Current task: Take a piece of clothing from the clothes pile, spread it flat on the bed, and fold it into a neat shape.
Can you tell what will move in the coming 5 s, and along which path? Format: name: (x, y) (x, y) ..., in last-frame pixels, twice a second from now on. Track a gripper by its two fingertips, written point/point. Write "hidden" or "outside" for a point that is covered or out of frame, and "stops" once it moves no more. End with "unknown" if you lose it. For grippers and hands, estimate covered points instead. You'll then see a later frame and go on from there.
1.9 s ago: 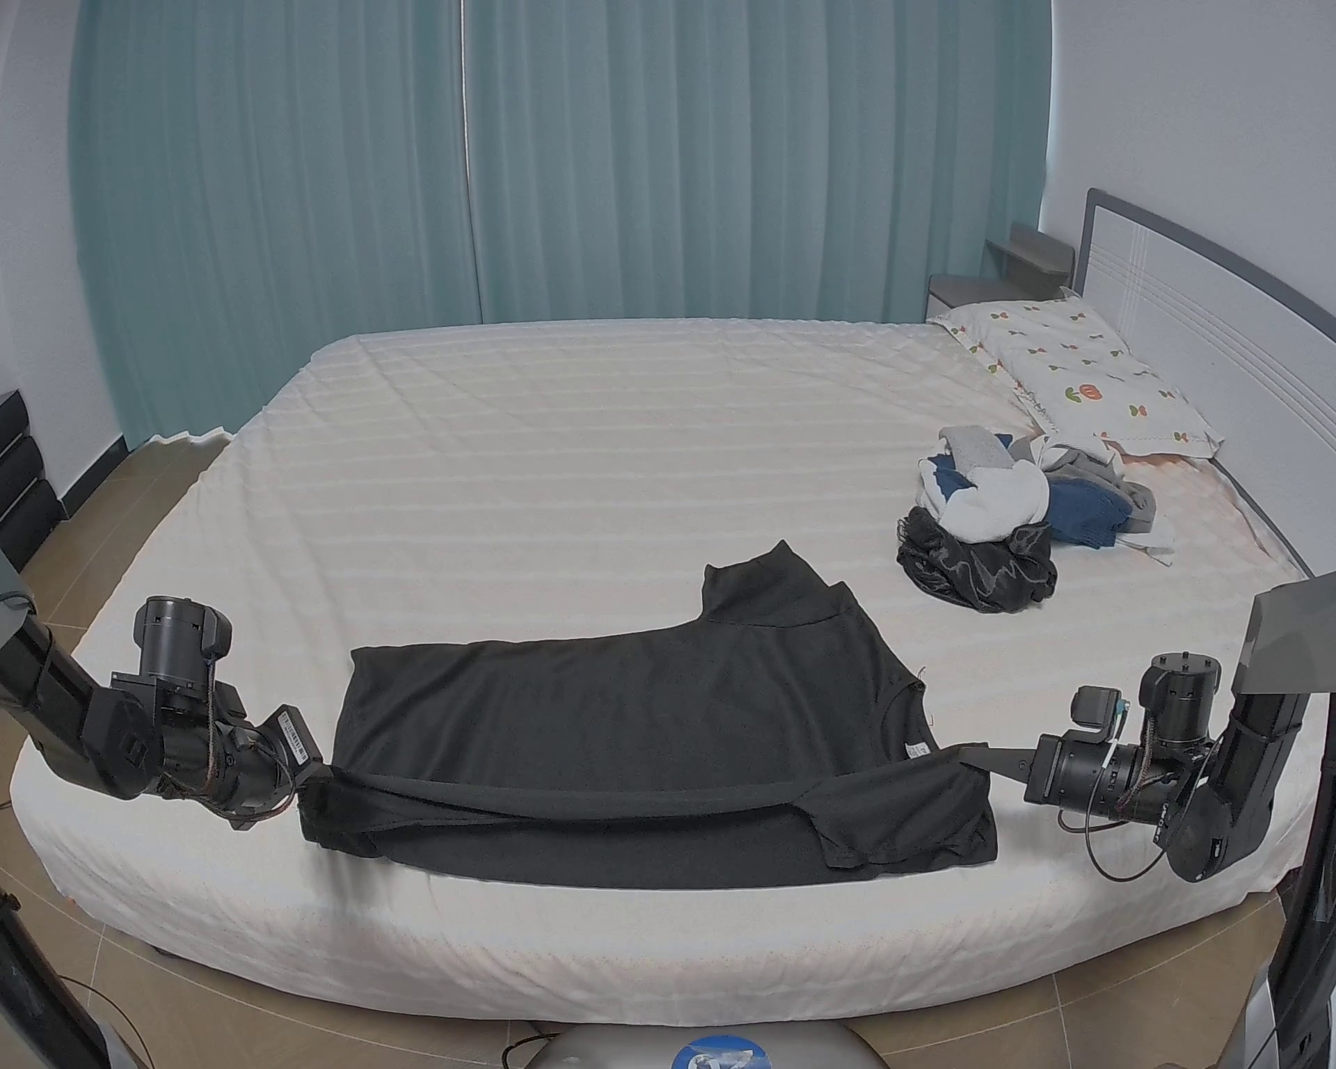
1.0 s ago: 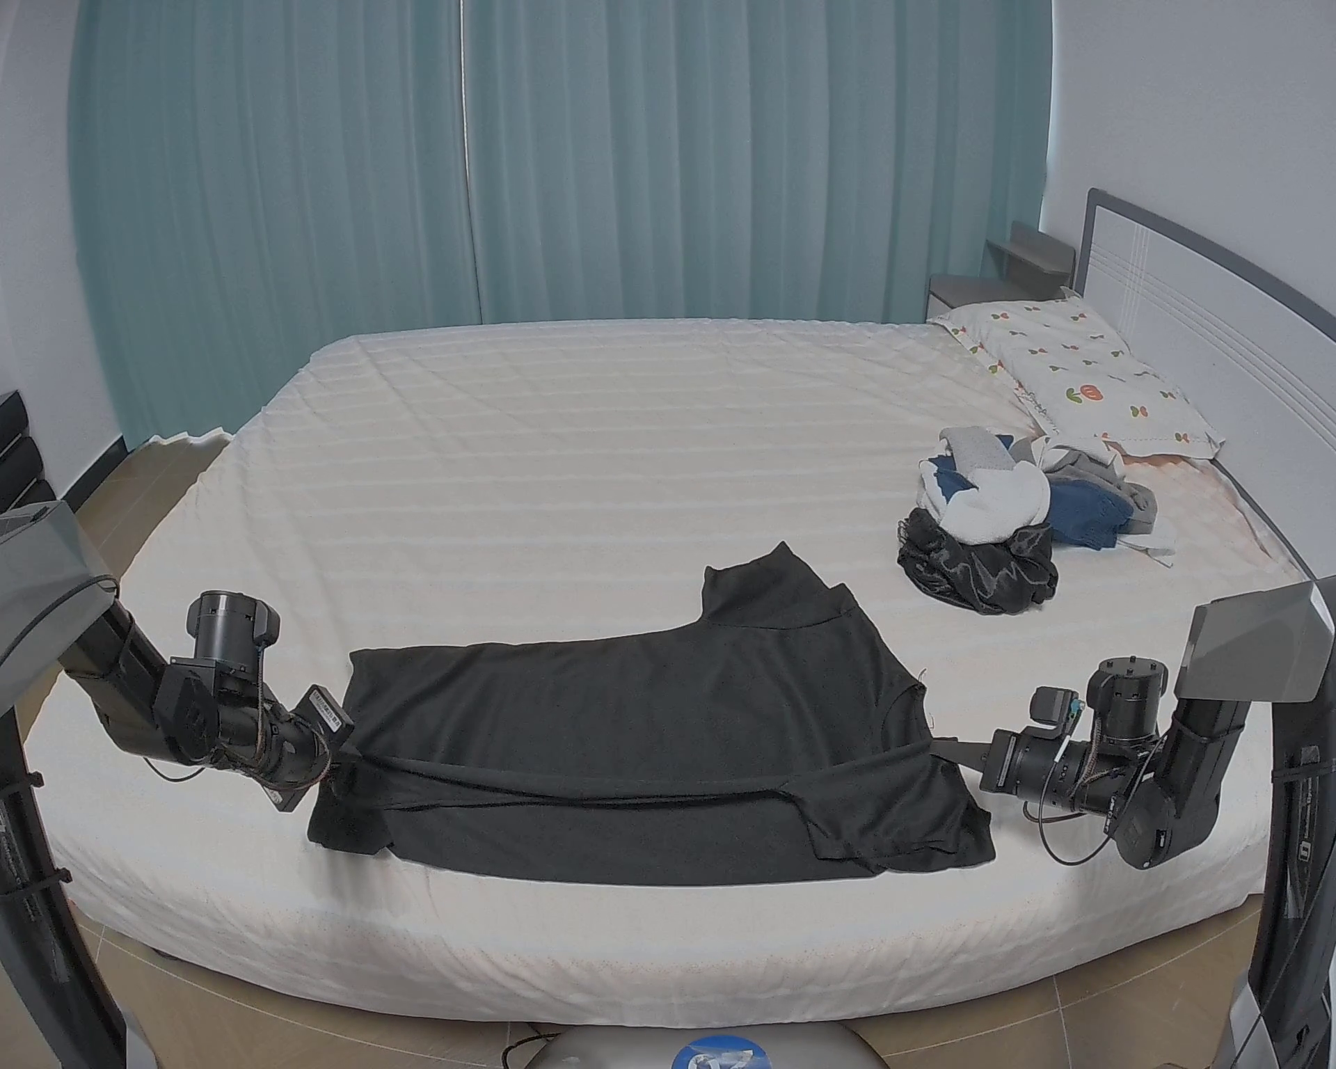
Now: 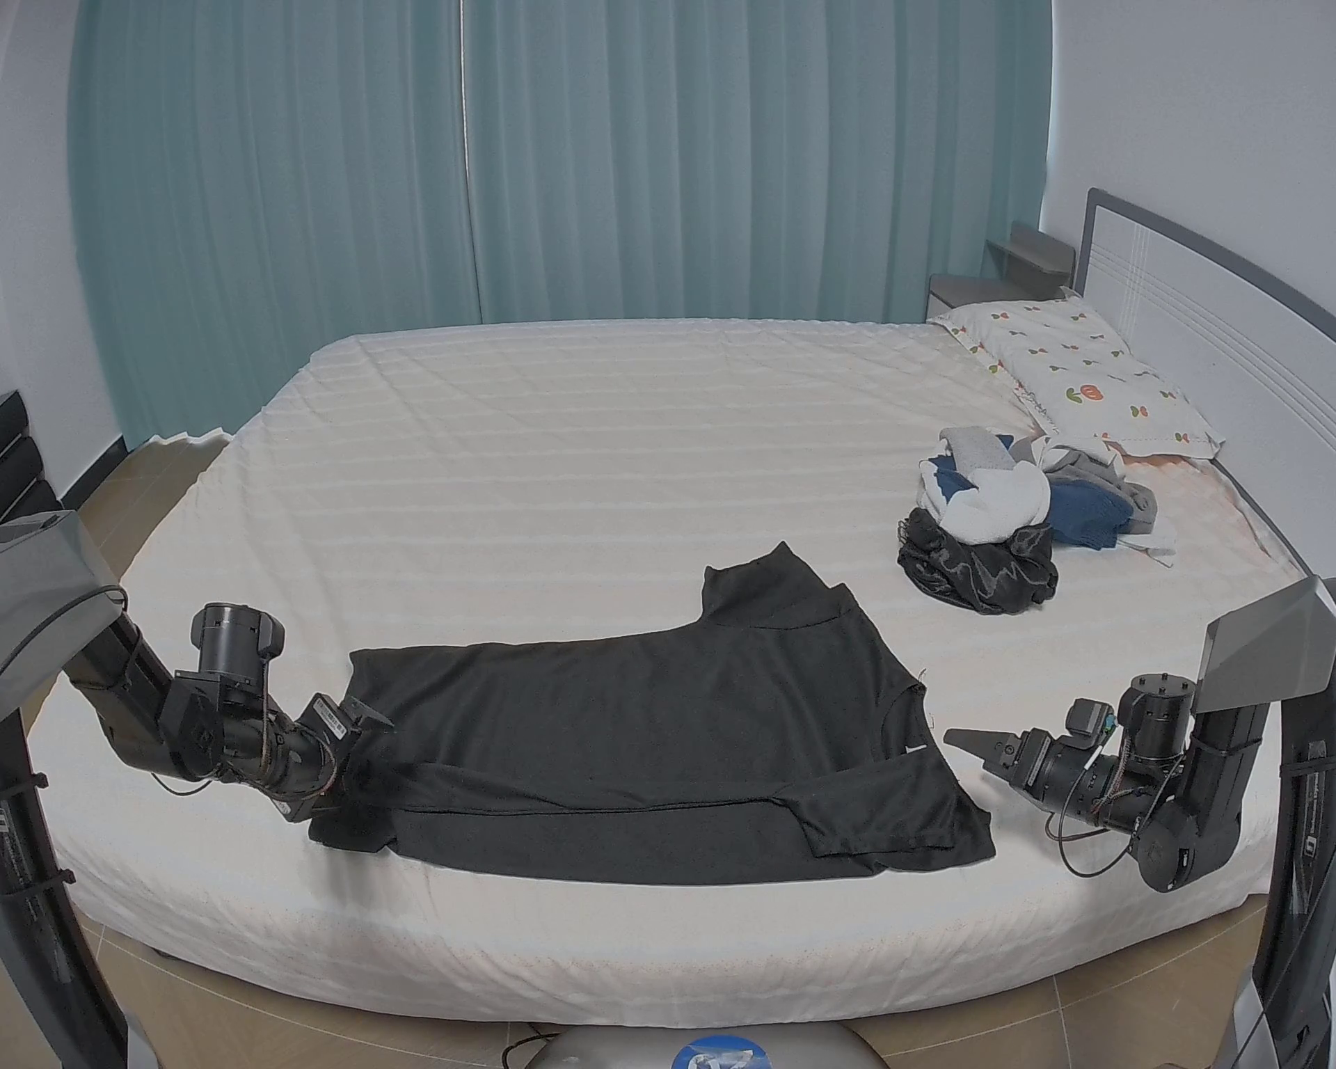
robot's left gripper: (341, 800)/(392, 728) (364, 787)/(388, 758) (357, 709)/(359, 703) (356, 710)/(359, 705) (357, 717)/(360, 713) (358, 720)/(360, 715) (358, 720)/(360, 715) (346, 728)/(348, 723) (314, 758)/(318, 754) (292, 791)/(296, 788) (284, 842)/(290, 840)
robot's right gripper: (951, 728)/(988, 756) (955, 727)/(992, 756) (953, 727)/(990, 756) (952, 726)/(990, 755) (899, 732)/(947, 759) (872, 735)/(927, 751) (903, 749)/(911, 751) (930, 709)/(933, 711) (968, 713)/(970, 714) (988, 724)/(991, 725) (1005, 746)/(1008, 747)

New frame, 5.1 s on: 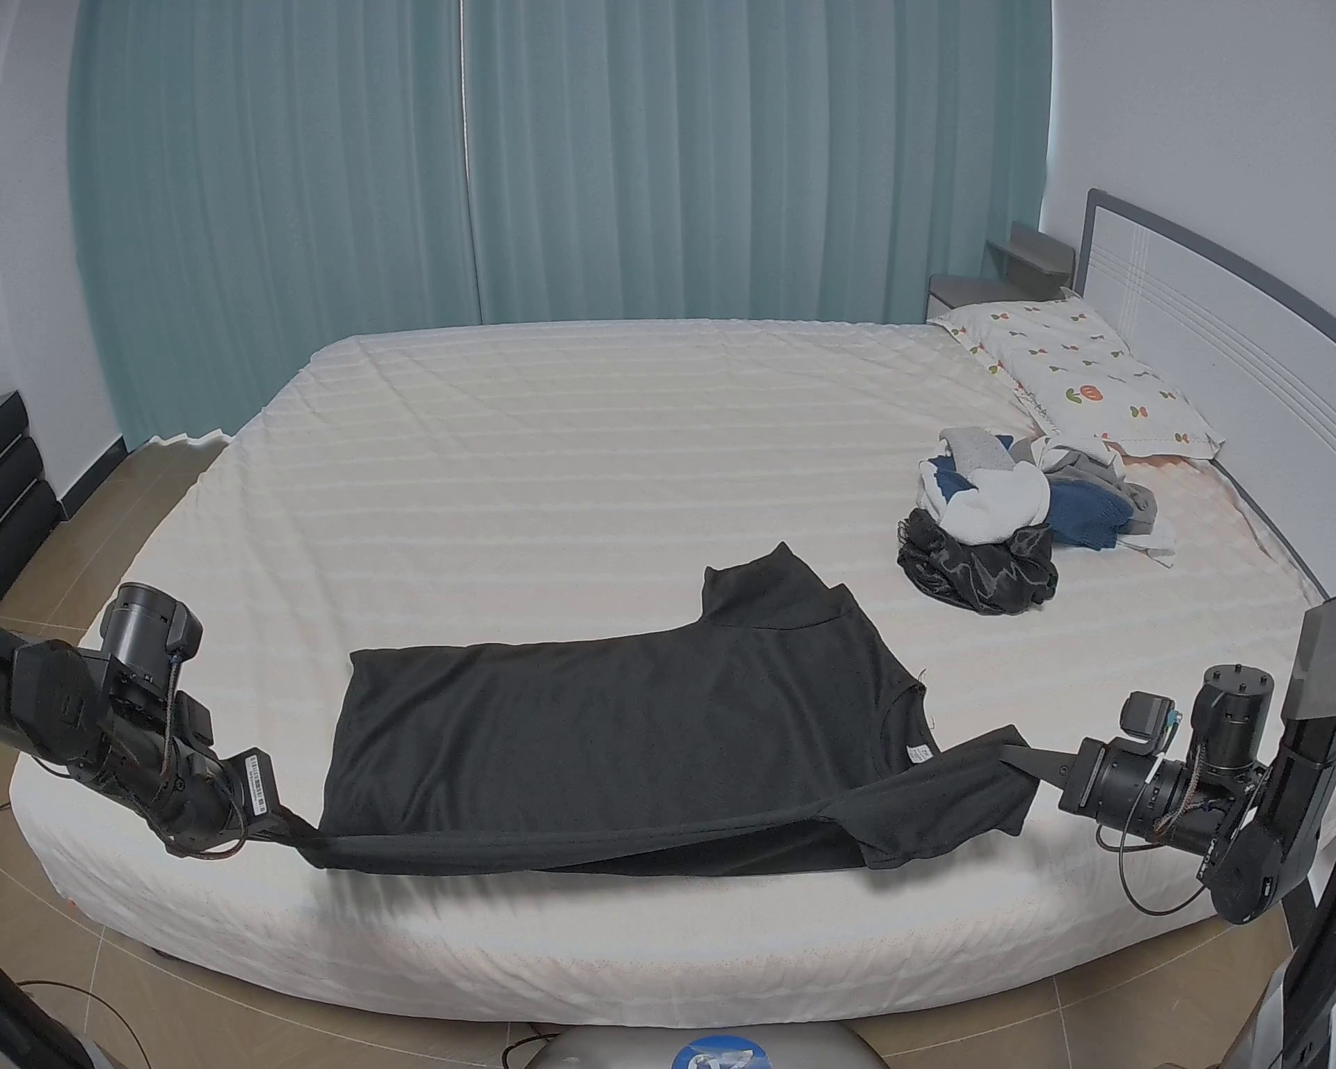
robot's left gripper: (281, 835)/(286, 833) (272, 828)/(277, 826) (269, 845)/(274, 844) (289, 828)/(295, 826) (331, 791)/(336, 788) (352, 777)/(356, 774) (340, 784)/(375, 750) (330, 775)/(373, 699) (321, 766)/(352, 681) stops
robot's right gripper: (1010, 744)/(1013, 745) (1022, 736)/(1024, 736) (1023, 760)/(1025, 761) (992, 745)/(994, 746) (953, 743)/(956, 744) (934, 735)/(937, 736) (909, 715)/(953, 731) (927, 715)/(969, 763) (882, 767)/(929, 822) (873, 762)/(923, 815) (902, 786)/(905, 789)

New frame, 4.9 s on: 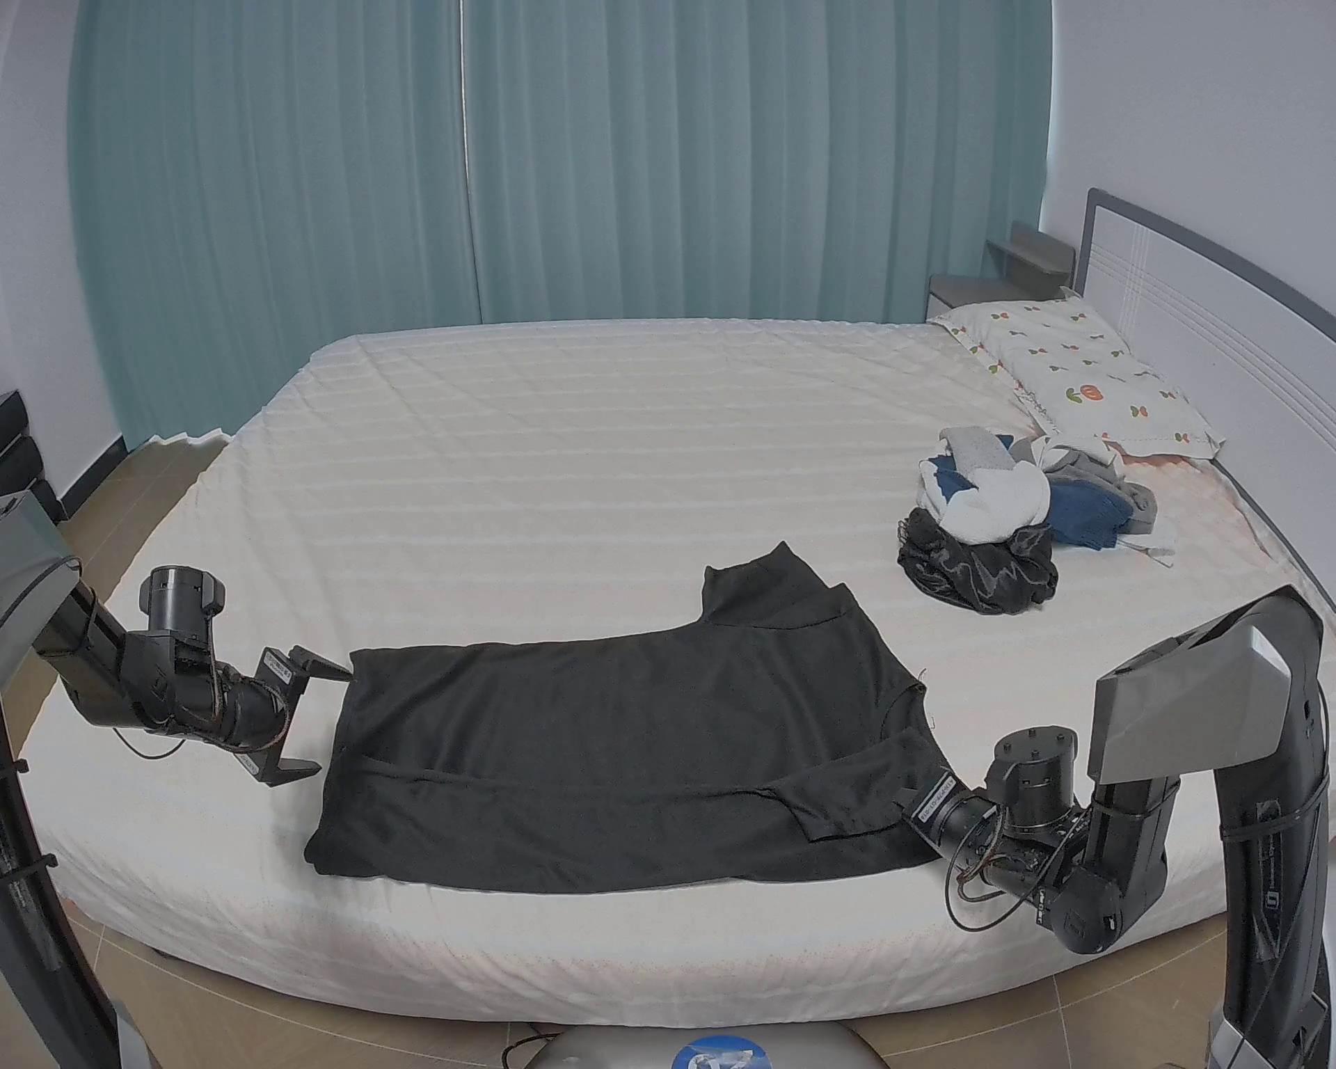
black T-shirt: (664, 747) (664, 747) (664, 747) (664, 747) (664, 747) (662, 773) stops
robot's left gripper: (320, 763)/(351, 678) (319, 763)/(351, 678) (319, 763)/(351, 678) (320, 767)/(352, 682) (320, 769)/(351, 683) (320, 773)/(356, 691) (318, 764)/(373, 720) (347, 794)/(373, 779) (343, 802)/(347, 800) stops
robot's right gripper: (902, 788)/(904, 791) (906, 768)/(909, 771) (914, 775)/(917, 779) (895, 789)/(948, 834) (922, 745)/(978, 799) (928, 737)/(981, 793) (925, 737)/(978, 792) (924, 742)/(977, 797) (904, 748)/(962, 786) (888, 770)/(950, 782) (897, 767)/(957, 778)

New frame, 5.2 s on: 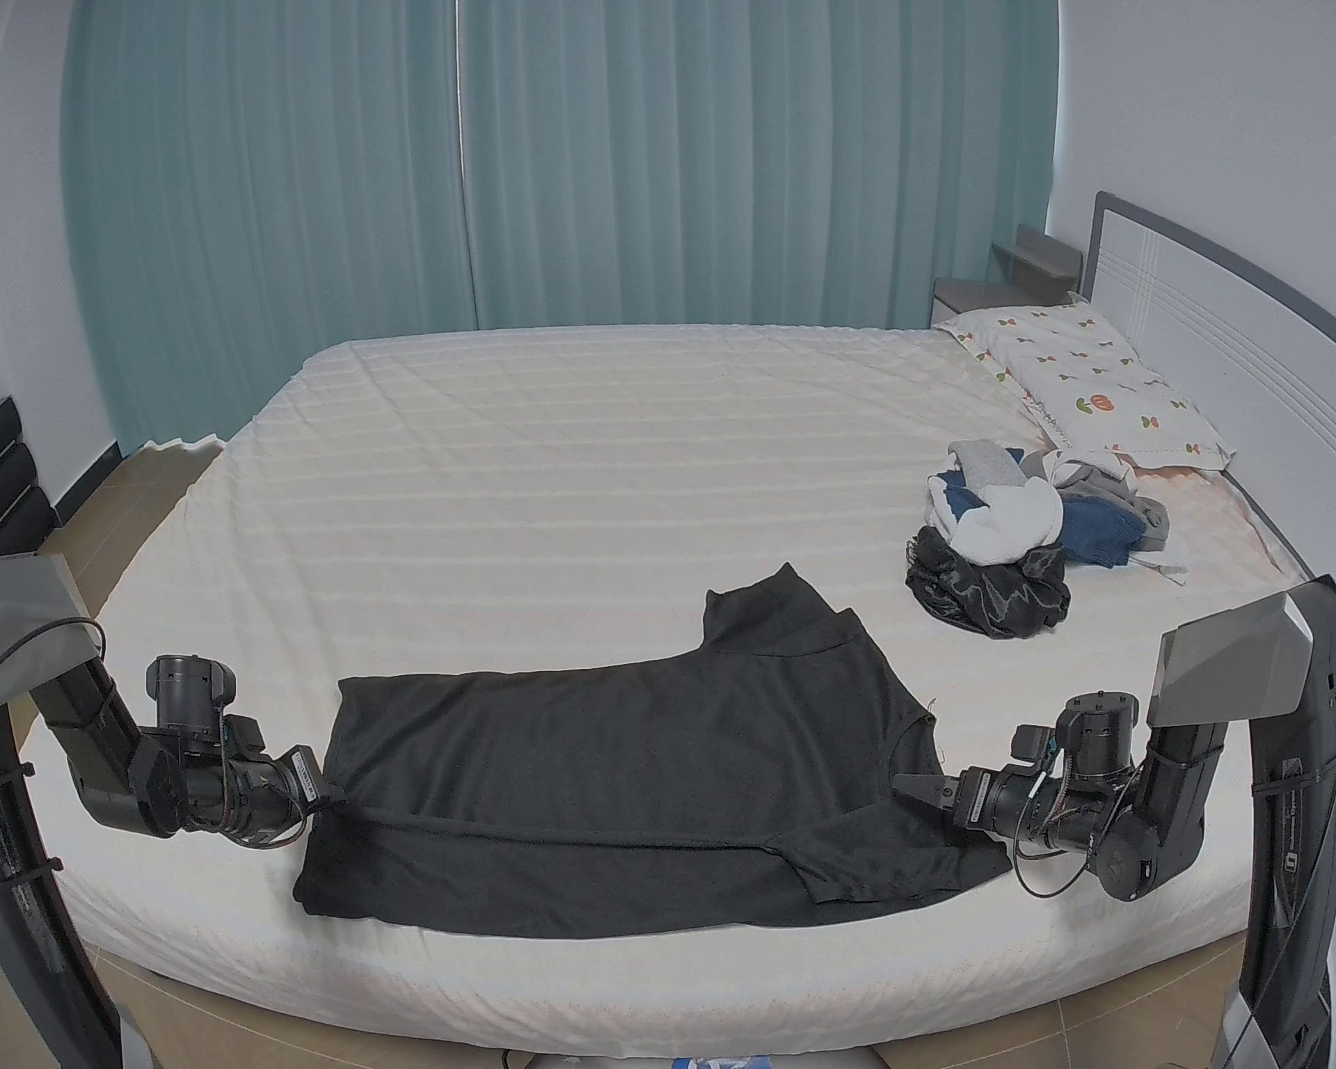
robot's left gripper: (340, 797)/(344, 795) (341, 799)/(344, 797) (332, 797)/(336, 794) (313, 810)/(317, 808) (324, 815)/(328, 812) (304, 844)/(367, 799) (306, 849)/(366, 797) (297, 817)/(353, 758) (294, 728)/(348, 669) (324, 681)/(374, 629) (337, 705)/(385, 656)
robot's right gripper: (900, 771)/(956, 782) (932, 784)/(936, 785) (948, 753)/(952, 754) (943, 748)/(947, 749) (934, 745)/(937, 746) (916, 723)/(961, 749) (956, 688)/(986, 739) (961, 686)/(991, 737) (954, 695)/(985, 745) (943, 711)/(976, 760) (933, 726)/(967, 773)

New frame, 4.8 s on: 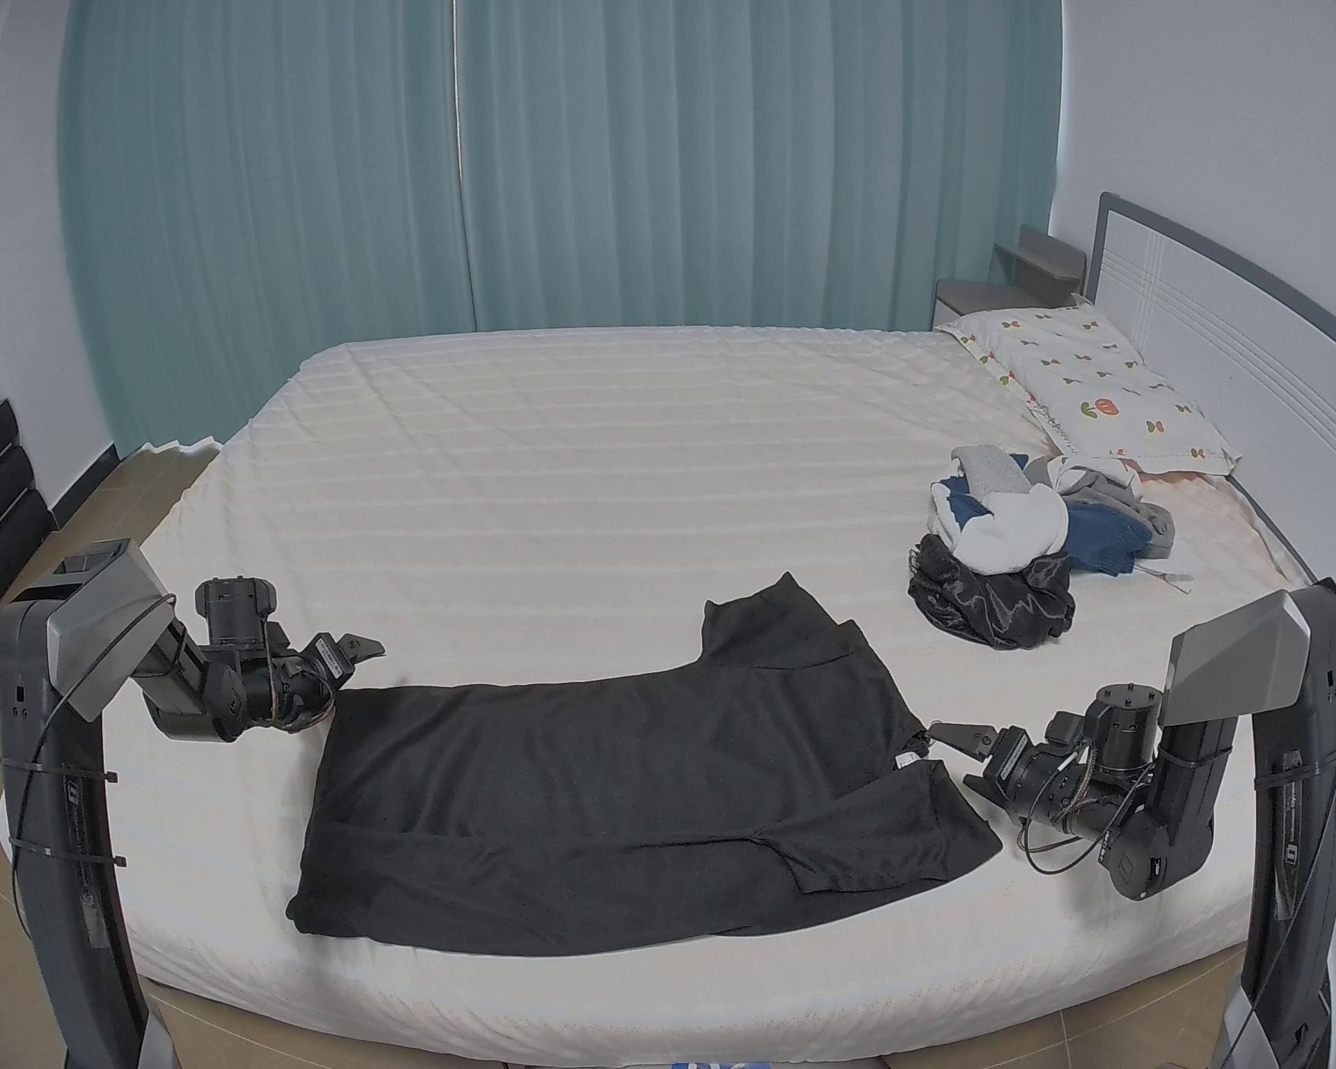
robot's left gripper: (333, 699)/(382, 649) (351, 695)/(371, 674) (357, 687)/(361, 683) (356, 688)/(359, 685) (357, 692)/(360, 688) (357, 692)/(360, 688) (355, 687)/(358, 684) (334, 662)/(337, 659) (321, 663)/(325, 660) (314, 677)/(318, 674) (316, 684)/(319, 682)
robot's right gripper: (935, 723)/(968, 771) (933, 722)/(967, 770) (904, 670)/(949, 711) (849, 608)/(911, 633) (819, 591)/(883, 613) (830, 603)/(856, 613) (855, 601)/(858, 602) (875, 582)/(878, 584) (886, 603)/(889, 605) (892, 622)/(895, 623) (897, 634)/(900, 636)

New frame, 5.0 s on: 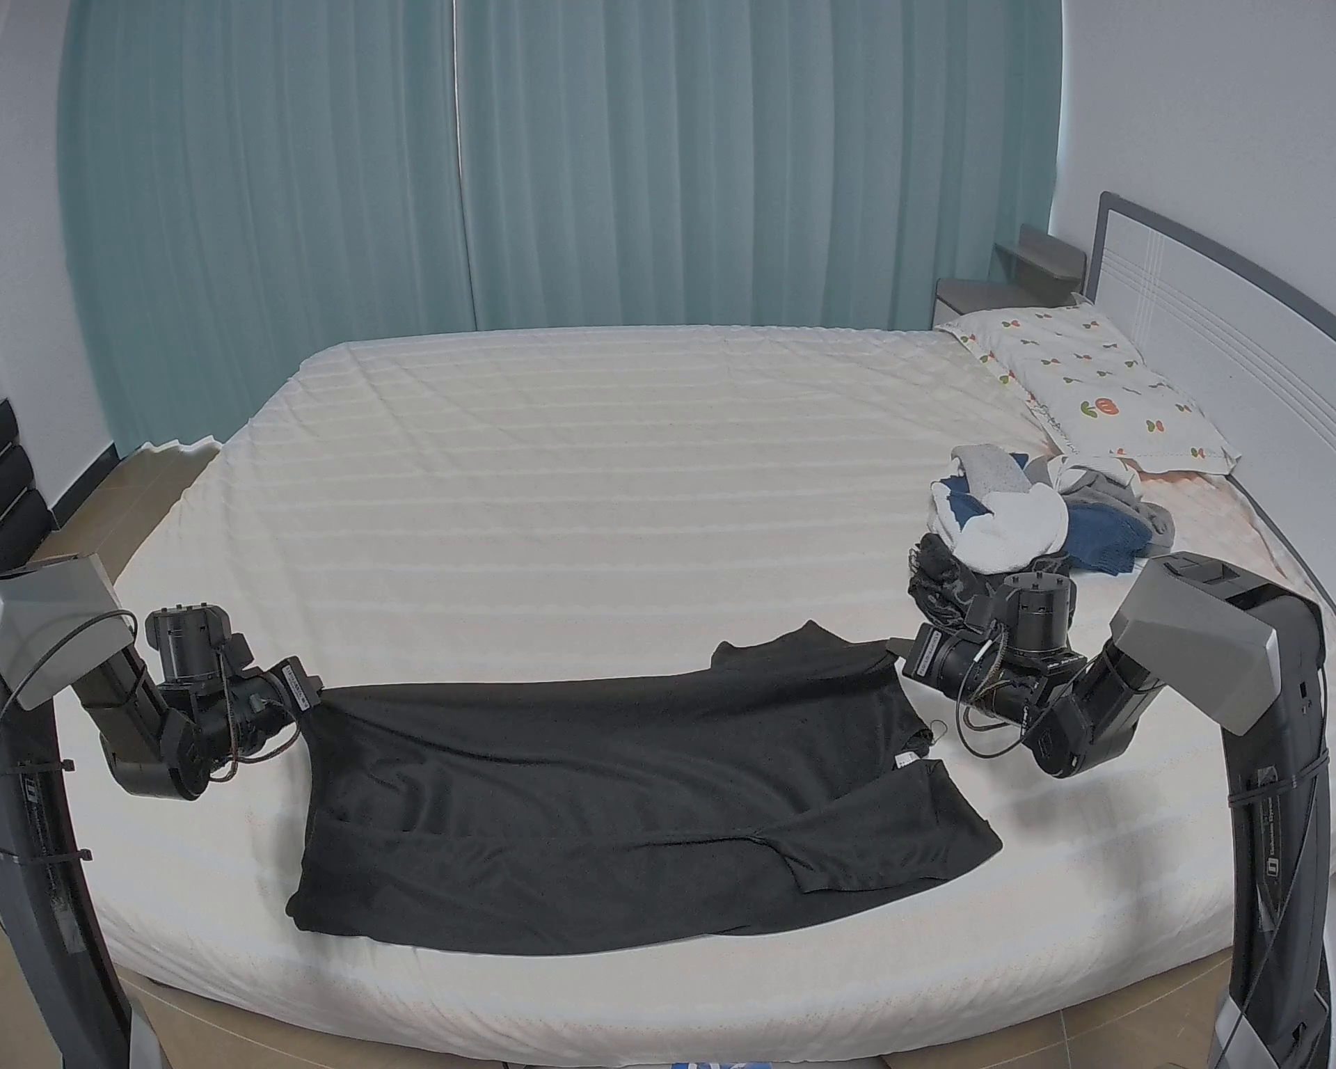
black T-shirt: (647, 800) (641, 793) (638, 791) (643, 812) (646, 831) stops
robot's left gripper: (316, 684)/(319, 682) (319, 661)/(323, 659) (322, 665)/(326, 663) (324, 703)/(328, 701) (311, 755)/(316, 755) (317, 810)/(322, 810) (286, 813)/(351, 823) (251, 783)/(311, 758) (298, 781)/(348, 729) (321, 774)/(364, 730) (326, 760)/(329, 757)
robot's right gripper: (897, 634)/(900, 636) (910, 603)/(913, 605) (912, 619)/(915, 620) (921, 657)/(924, 659) (933, 711)/(936, 712) (939, 754)/(943, 754) (915, 744)/(969, 742) (933, 677)/(983, 706) (912, 643)/(950, 693) (904, 664)/(940, 715) (904, 666)/(941, 716)

